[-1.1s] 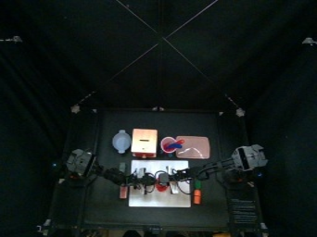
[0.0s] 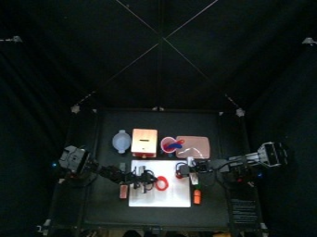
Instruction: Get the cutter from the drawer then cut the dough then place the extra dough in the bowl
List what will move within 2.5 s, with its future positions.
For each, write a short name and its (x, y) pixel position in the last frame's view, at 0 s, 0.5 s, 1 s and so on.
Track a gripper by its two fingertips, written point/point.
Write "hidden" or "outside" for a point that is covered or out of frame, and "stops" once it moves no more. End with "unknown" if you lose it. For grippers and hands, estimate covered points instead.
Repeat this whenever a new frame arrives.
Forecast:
red dough ring: (161, 184) (160, 184) (159, 184) (159, 184) (156, 172) (152, 158)
robot's left gripper: (157, 175)/(157, 181) (157, 175)/(157, 182) (158, 171)/(158, 182) (159, 172)/(159, 181) (160, 174)/(160, 181) (152, 156)/(152, 163)
robot's right gripper: (179, 175)/(179, 173) (180, 178)/(179, 170) (177, 179)/(176, 169) (176, 181)/(175, 172) (176, 181)/(175, 171) (174, 179)/(173, 170)

